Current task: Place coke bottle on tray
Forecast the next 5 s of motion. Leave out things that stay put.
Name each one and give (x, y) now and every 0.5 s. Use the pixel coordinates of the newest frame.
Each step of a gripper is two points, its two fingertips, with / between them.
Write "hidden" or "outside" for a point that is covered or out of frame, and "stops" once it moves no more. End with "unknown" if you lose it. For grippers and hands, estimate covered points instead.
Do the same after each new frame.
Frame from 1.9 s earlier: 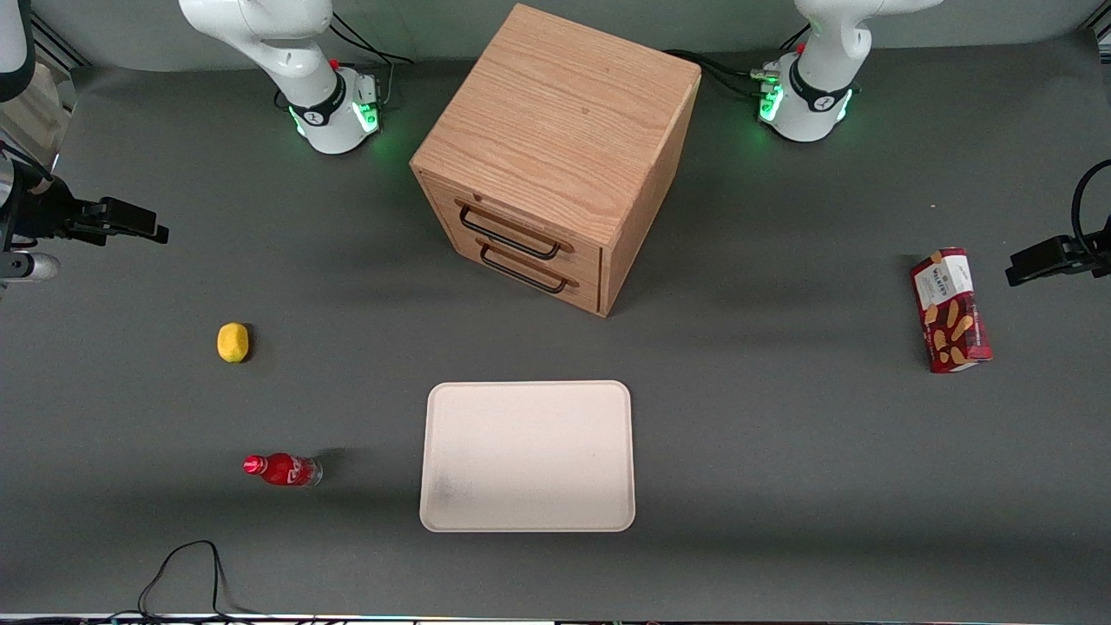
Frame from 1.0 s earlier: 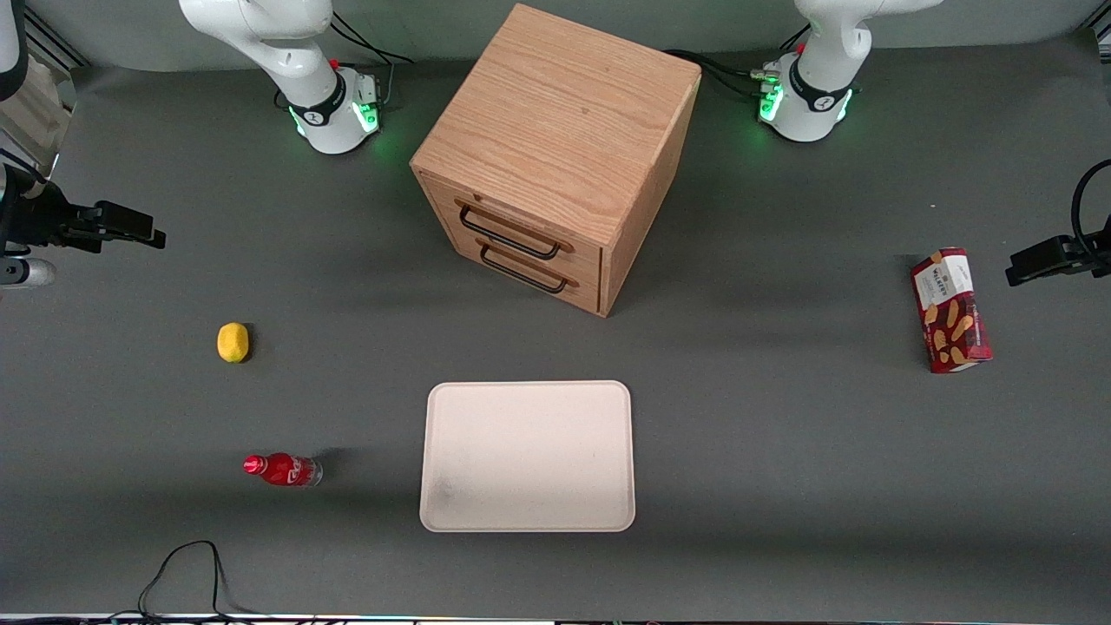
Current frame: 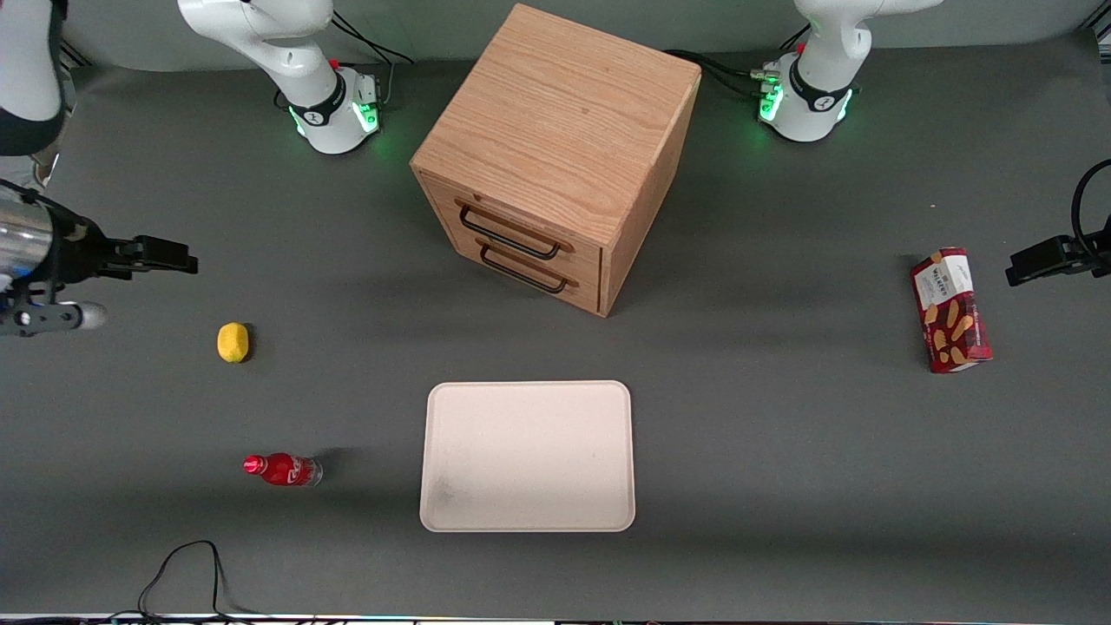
red coke bottle: (285, 469) (285, 469) (285, 469) (285, 469) (285, 469) (285, 469) (285, 469) (284, 466) (283, 462) (253, 435) (209, 381)
gripper: (134, 272)/(194, 266) (154, 320)/(215, 315) (156, 393)/(217, 390) (180, 451)/(239, 448) (218, 473)/(275, 467) (236, 471)/(288, 465) (235, 469)/(286, 464) (251, 464)/(276, 461) (255, 462)/(273, 460) (223, 434)/(242, 432) (159, 362)/(180, 360)

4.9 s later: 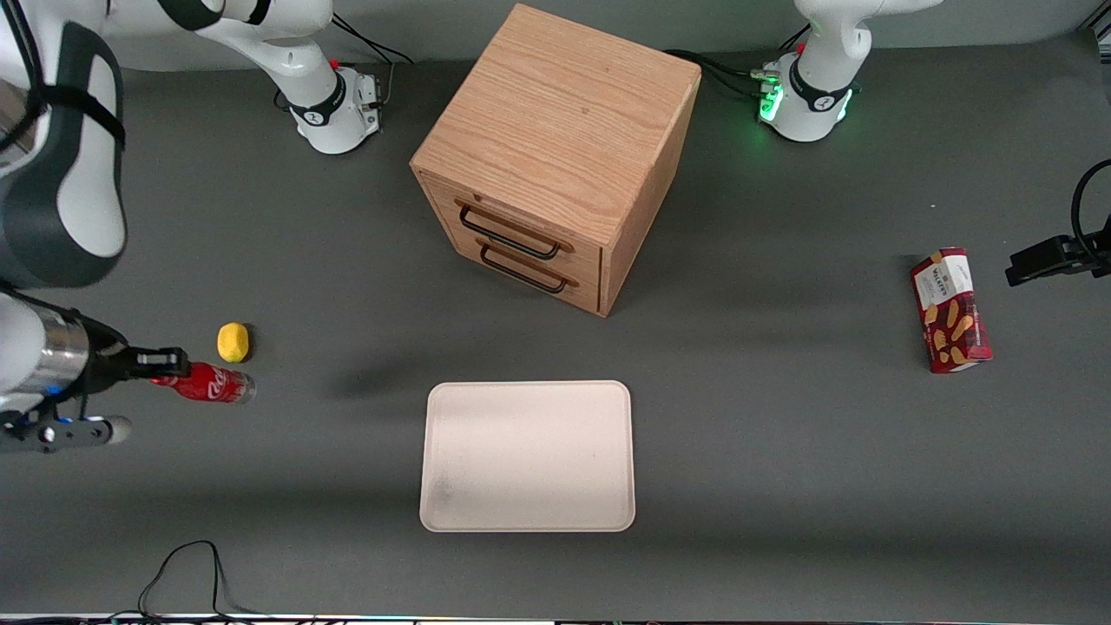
red coke bottle: (208, 384) (213, 364) (312, 406) (373, 440) (415, 465) (429, 479) (432, 485) stops
gripper: (165, 371)/(187, 369) (171, 350)/(193, 348) (280, 393)/(300, 395) (354, 426)/(372, 429) (394, 451)/(411, 454) (405, 463)/(422, 467) (406, 466)/(424, 470) (385, 465)/(435, 477) (381, 467)/(431, 480) (354, 446)/(405, 461) (280, 390)/(335, 399)

